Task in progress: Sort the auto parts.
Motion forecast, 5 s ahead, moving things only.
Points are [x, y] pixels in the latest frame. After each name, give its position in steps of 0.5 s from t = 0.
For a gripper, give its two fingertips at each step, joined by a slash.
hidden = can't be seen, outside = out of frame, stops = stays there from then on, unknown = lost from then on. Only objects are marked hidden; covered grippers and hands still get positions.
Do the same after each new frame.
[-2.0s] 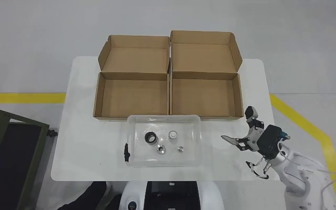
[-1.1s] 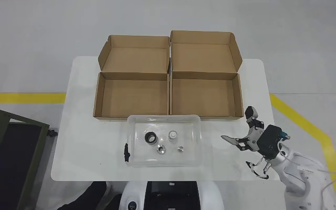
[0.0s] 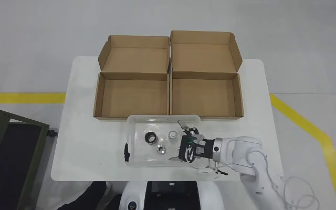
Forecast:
white plastic bottle: [173, 136] [173, 136] [173, 136] [171, 137] [169, 137] [169, 133] [170, 120] [172, 108] [186, 102] [181, 103] [180, 101]
robot's right gripper: [170, 161]/[177, 122] [168, 156]/[175, 120] [168, 151]/[174, 122] [167, 143]/[171, 128] [164, 141]/[166, 130] [156, 141]/[158, 127] [146, 134]/[150, 118] [166, 116]/[171, 97] [180, 111]/[187, 91] [173, 110]/[180, 93] [169, 105]/[175, 93]

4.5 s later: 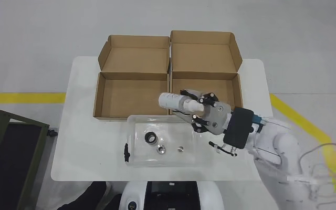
white plastic bottle: [181, 103] [180, 101] [178, 98] [183, 92] [184, 95] stops
robot's right gripper: [173, 110]/[180, 93] [169, 105]/[175, 93] [172, 100]/[177, 90] [178, 95]/[183, 86] [179, 95]/[184, 87] [177, 98]/[184, 87] [175, 105]/[192, 76] [170, 135]/[182, 98] [173, 154]/[179, 116] [177, 156]/[180, 122] [179, 157]/[180, 127]

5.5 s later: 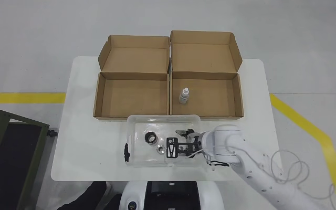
small metal part with yellowish end: [181, 149] [181, 149] [181, 149] [178, 149] hidden [158, 140] [163, 128] [175, 117] [184, 107] [183, 102] [194, 96]
robot's right gripper: [180, 156]/[180, 130] [181, 155]/[180, 138] [181, 153]/[180, 143] [178, 151]/[177, 146] [169, 145]/[169, 139] [158, 143]/[159, 136] [161, 132]/[163, 124] [174, 118]/[177, 110] [181, 111]/[184, 102] [180, 105]/[182, 99] [191, 97]/[194, 93]

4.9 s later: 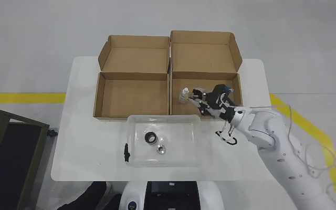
small metal part with yellowish end: [193, 96] [198, 97] [200, 98] hidden hidden hidden [195, 98] stops
robot's right gripper: [189, 98]/[192, 93] [196, 98]/[199, 94] [196, 99]/[198, 95] [195, 99]/[197, 96] [192, 101]/[197, 94] [189, 100]/[198, 86] [184, 122]/[193, 100] [168, 151]/[172, 124] [164, 155]/[166, 130] [164, 158]/[164, 136] [161, 160]/[160, 141]

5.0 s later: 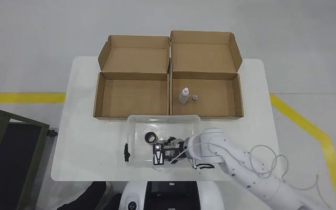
silver metal cylinder with bore: hidden hidden hidden hidden [144, 143] [147, 133] [164, 119] [179, 114] [170, 118] [149, 125] [143, 116]
robot's right gripper: [161, 160]/[160, 141] [160, 156]/[160, 142] [160, 154]/[159, 144] [155, 155]/[154, 144] [142, 151]/[142, 138] [137, 144]/[139, 128] [159, 123]/[163, 105] [175, 122]/[181, 101] [162, 129]/[165, 110] [144, 132]/[146, 116] [138, 122]/[140, 110]

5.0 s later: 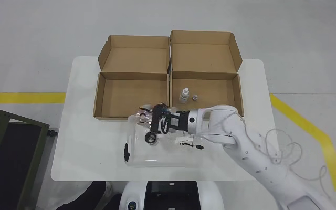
silver metal cylinder with bore: [143, 116] [143, 104] hidden hidden hidden [151, 104] stops
robot's right gripper: [138, 122]/[140, 110] [139, 111]/[142, 100] [145, 103]/[149, 95] [149, 105]/[152, 97] [149, 105]/[152, 98] [149, 108]/[154, 96] [142, 106]/[147, 91] [138, 126]/[141, 107] [144, 146]/[146, 122] [145, 151]/[148, 123] [147, 149]/[150, 124]

